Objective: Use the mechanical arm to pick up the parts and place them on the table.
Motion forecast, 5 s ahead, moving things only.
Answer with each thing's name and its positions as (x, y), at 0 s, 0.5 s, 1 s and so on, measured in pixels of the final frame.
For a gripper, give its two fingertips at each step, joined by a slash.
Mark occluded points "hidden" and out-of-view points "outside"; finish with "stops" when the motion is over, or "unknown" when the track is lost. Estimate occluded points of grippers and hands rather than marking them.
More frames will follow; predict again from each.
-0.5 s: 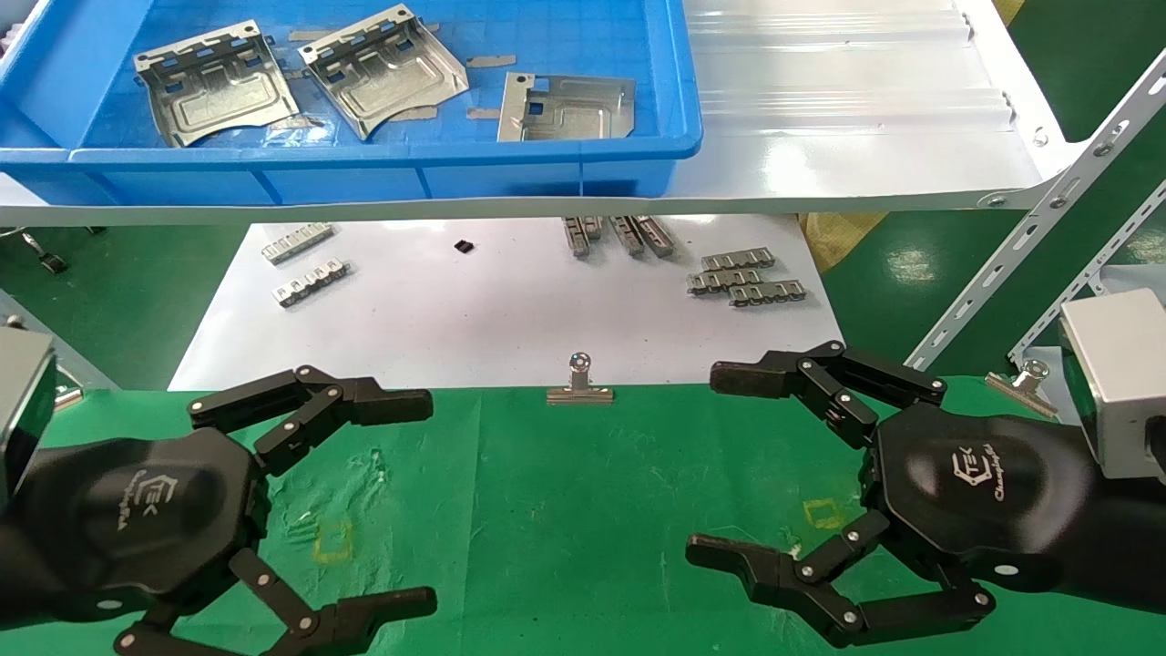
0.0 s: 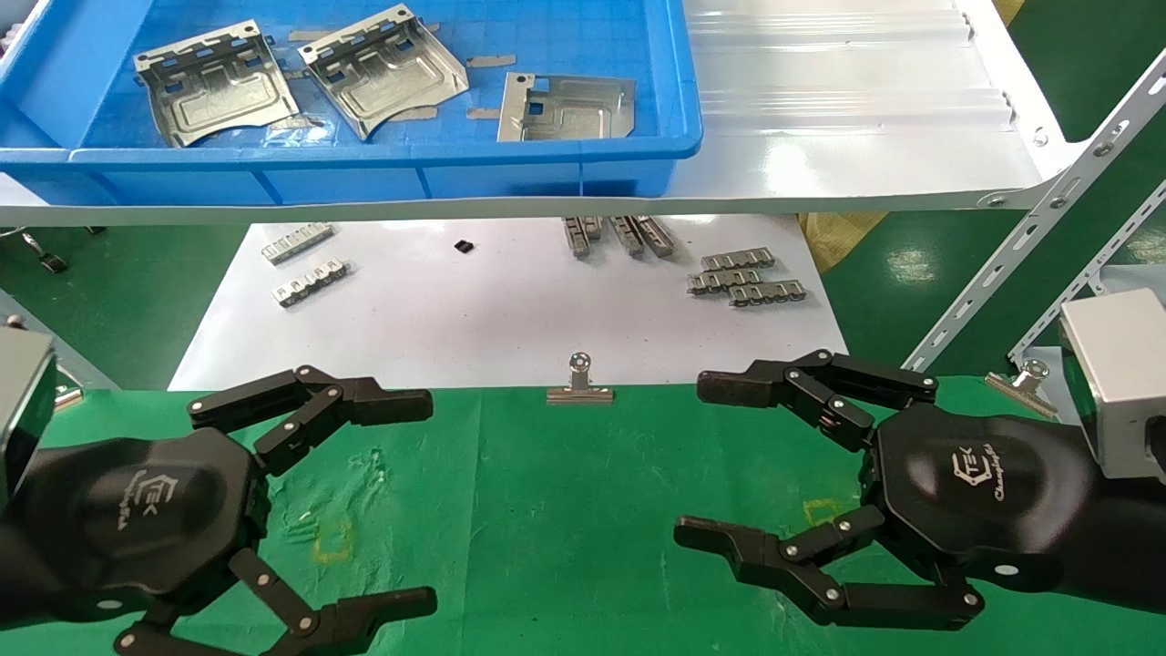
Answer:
stamped metal bracket: (384, 71) (384, 71) (384, 71) (384, 71) (384, 71) (388, 73) (406, 74) hidden (418, 26) (358, 118) (330, 345)
robot's left gripper: (455, 584)/(449, 421) (455, 584)/(449, 421) (467, 422)/(444, 289) (485, 45)/outside (428, 48)/outside (406, 90)/(359, 47) (393, 78)/(368, 54) outside outside (407, 43)/(405, 36) (389, 309)/(389, 303)
robot's right gripper: (785, 505)/(785, 386) (768, 474)/(770, 406) (762, 447)/(763, 427) (761, 441)/(762, 434) (761, 441)/(762, 434) (762, 452)/(763, 423) (772, 483)/(774, 400) (787, 509)/(788, 384) (793, 516)/(793, 379) stops

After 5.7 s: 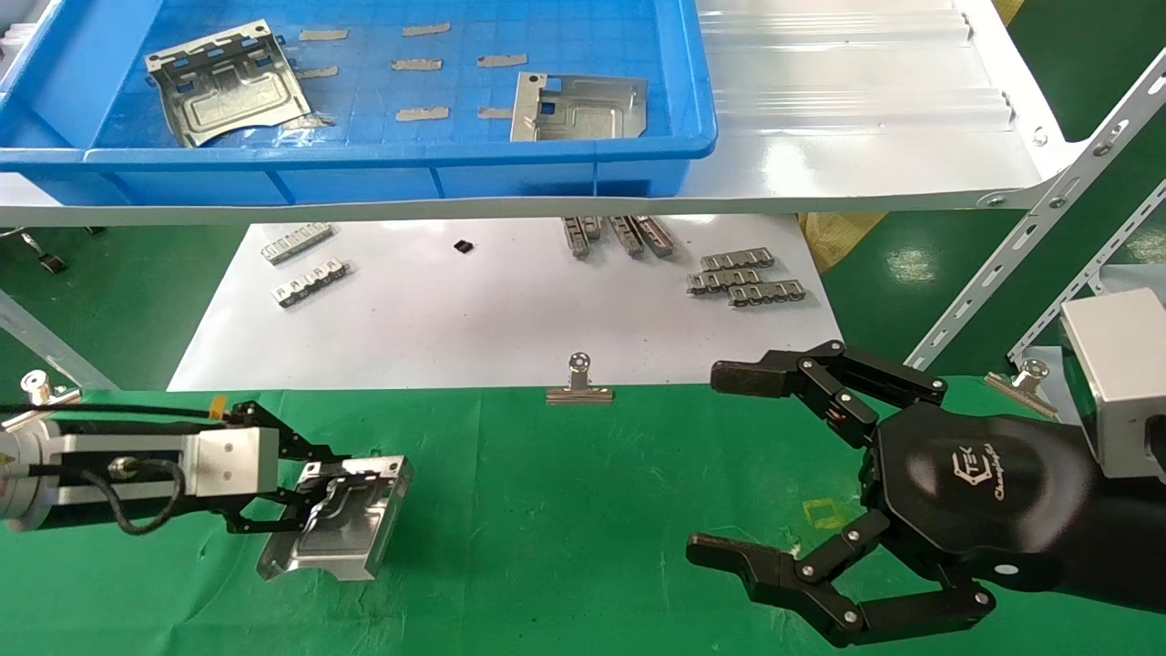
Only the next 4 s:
robot's left gripper: (350, 466)/(350, 462) (332, 485)/(332, 480) (327, 500)/(328, 480) (359, 524)/(355, 467) (380, 524)/(369, 439) (406, 528)/(393, 431) (438, 531)/(425, 422) (456, 545)/(444, 418) (458, 575)/(450, 421)

